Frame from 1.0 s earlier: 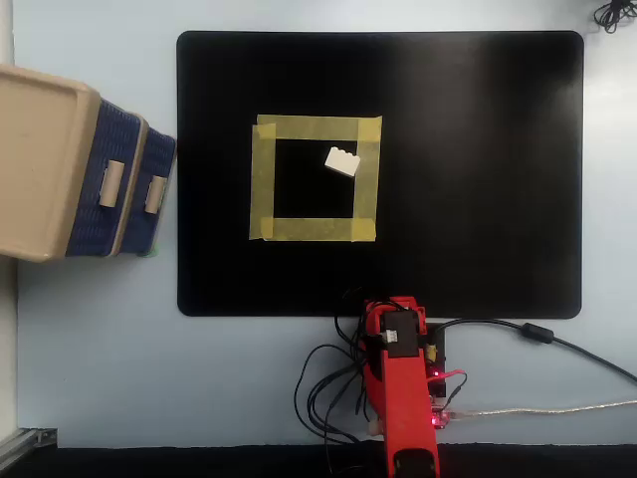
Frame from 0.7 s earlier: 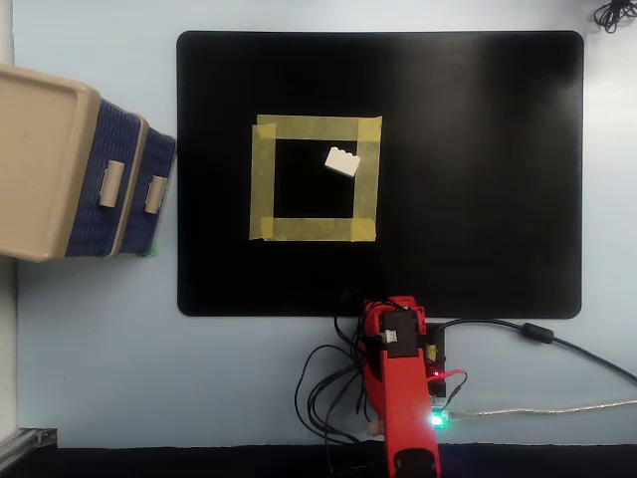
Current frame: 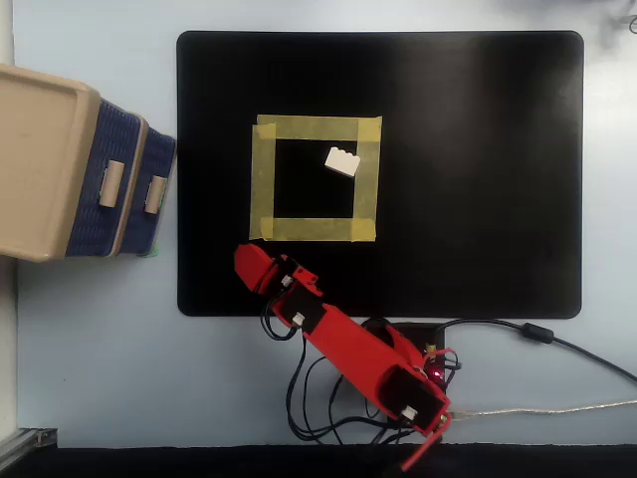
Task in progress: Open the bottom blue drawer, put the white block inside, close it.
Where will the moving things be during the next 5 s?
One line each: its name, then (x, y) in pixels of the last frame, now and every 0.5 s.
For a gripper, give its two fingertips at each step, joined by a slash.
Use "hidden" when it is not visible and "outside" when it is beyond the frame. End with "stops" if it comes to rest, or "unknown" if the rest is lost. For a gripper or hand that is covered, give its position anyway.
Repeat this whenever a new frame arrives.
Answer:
bottom blue drawer: (108, 181) (108, 181) (108, 181) (137, 190) (167, 199) (185, 204) stops
red robot gripper: (239, 246)/(247, 250) (169, 200)/(180, 205) (145, 191)/(161, 200) (196, 209)/(209, 217) (247, 227)/(256, 235) (290, 224)/(309, 228) (315, 188)/(350, 174) (329, 166)/(354, 136) (334, 171)/(349, 146) (295, 190)/(308, 173) (227, 219)/(243, 210)

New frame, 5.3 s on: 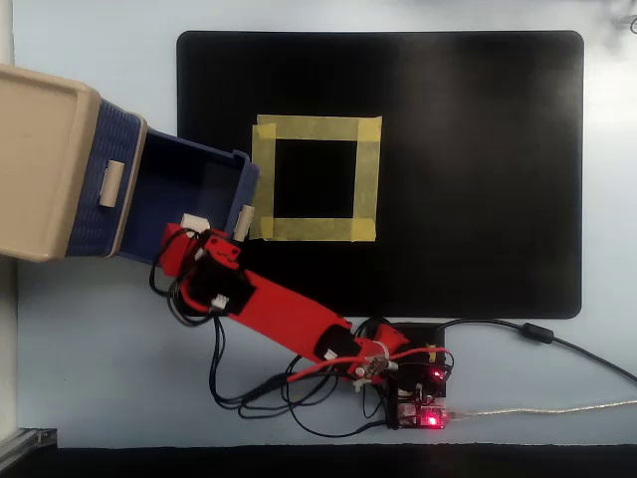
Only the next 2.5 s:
bottom blue drawer: (185, 204) (180, 202) (174, 200) (169, 198) (137, 189) (105, 180)
white block: (195, 226) (197, 221) (198, 215) (200, 210) hidden hidden
red robot gripper: (186, 236)/(204, 233) (200, 230)/(215, 226) (214, 224)/(226, 220) (228, 218)/(237, 213) (278, 219)/(287, 214) (328, 219)/(337, 215)

